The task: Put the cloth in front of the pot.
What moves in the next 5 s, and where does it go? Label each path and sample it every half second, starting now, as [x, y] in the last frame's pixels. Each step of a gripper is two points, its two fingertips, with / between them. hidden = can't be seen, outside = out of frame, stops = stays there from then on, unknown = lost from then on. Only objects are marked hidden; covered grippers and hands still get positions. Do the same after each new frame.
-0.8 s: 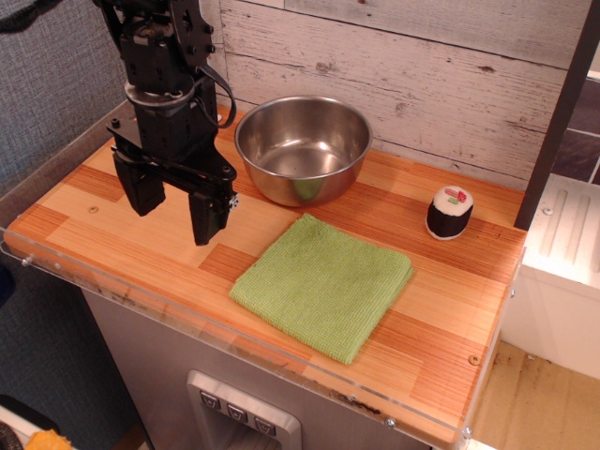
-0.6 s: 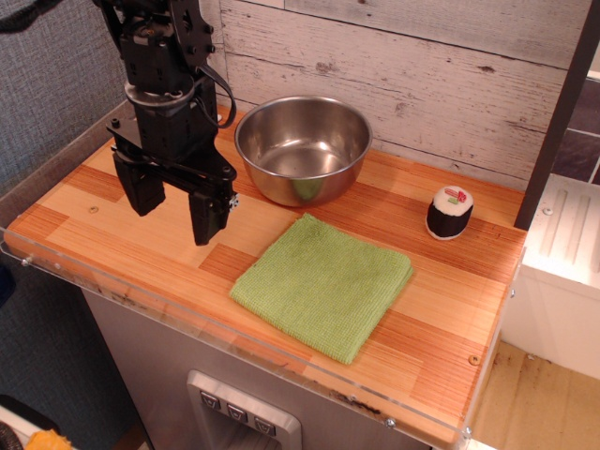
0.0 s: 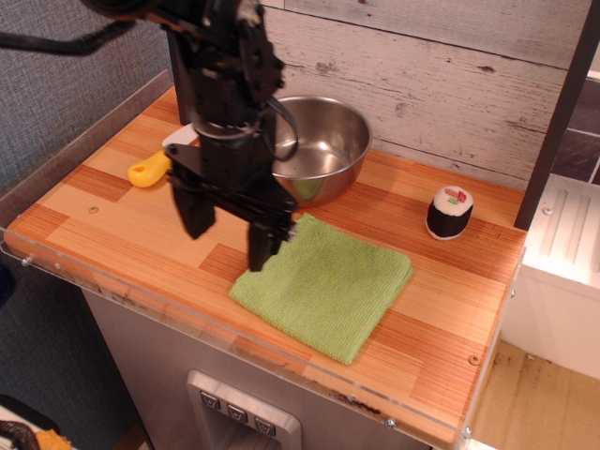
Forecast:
green cloth: [322, 286] [323, 286] [324, 285] [327, 282] [327, 280] [314, 275] [250, 251] [211, 238] [200, 241] [202, 249] [202, 249]
black robot gripper: [202, 233]/[257, 269] [257, 254]/[315, 290] [271, 264]/[326, 298] [282, 267]/[336, 302] [281, 273]/[332, 308] [269, 267]/[318, 302] [207, 245]/[252, 274] [171, 229]/[210, 257] [162, 213]/[197, 244] [150, 191]/[189, 222] [137, 176]/[179, 208]

